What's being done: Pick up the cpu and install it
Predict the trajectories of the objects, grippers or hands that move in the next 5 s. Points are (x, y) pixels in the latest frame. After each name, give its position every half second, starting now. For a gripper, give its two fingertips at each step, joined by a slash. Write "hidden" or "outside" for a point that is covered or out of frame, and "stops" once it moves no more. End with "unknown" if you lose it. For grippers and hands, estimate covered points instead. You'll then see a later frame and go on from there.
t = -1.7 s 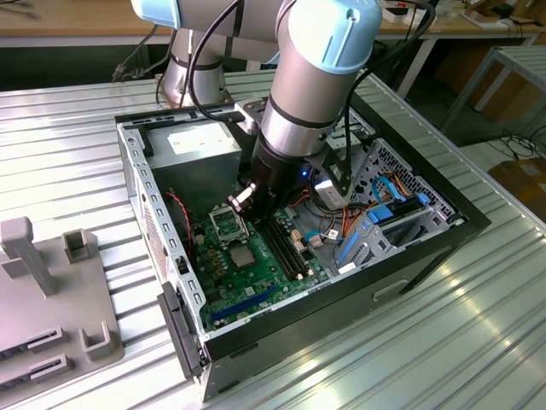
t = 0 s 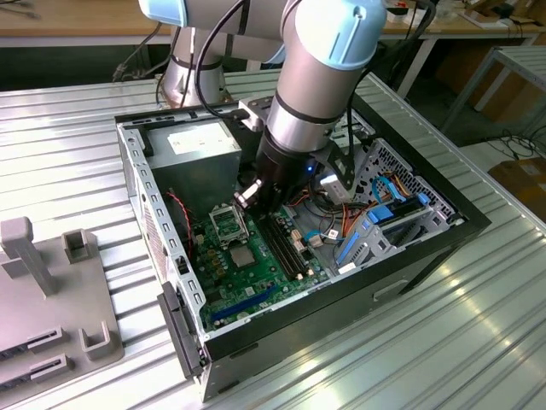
gripper: (262, 224)/(262, 224) (264, 217)/(264, 217) (262, 213)/(262, 213) (262, 214)/(262, 214) (261, 207)/(261, 207) (260, 208)/(260, 208) (258, 210)/(258, 210) (255, 207)/(255, 208) (253, 207)/(252, 207) stops

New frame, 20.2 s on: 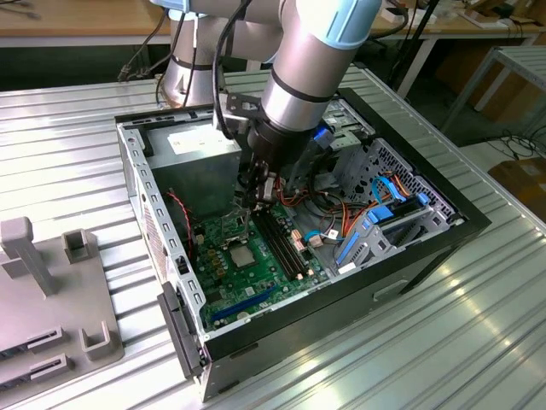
metal CPU socket load plate: (235, 226) (235, 227) (235, 227) (235, 227) (235, 227) (235, 229) (235, 231) (235, 232) (235, 234) (238, 243) (241, 255)
gripper: (249, 206)/(249, 207) (249, 207)/(249, 208) (249, 207)/(249, 208) (249, 208)/(249, 208) (249, 208)/(249, 208) (249, 209)/(249, 209) (249, 210)/(249, 211) (250, 213)/(250, 213) (251, 215)/(251, 216) stops

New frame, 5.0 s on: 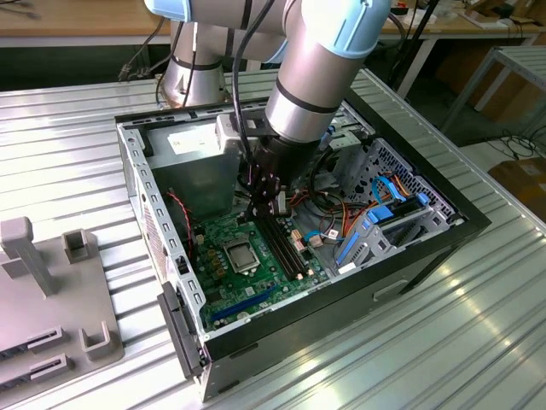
gripper: (253, 219)/(253, 219) (253, 219)/(253, 219) (253, 220)/(253, 221) (253, 221)/(253, 221) (253, 221)/(253, 222) (253, 221)/(253, 222) (260, 219)/(260, 219) (262, 215)/(262, 215) (258, 207)/(258, 207) stops

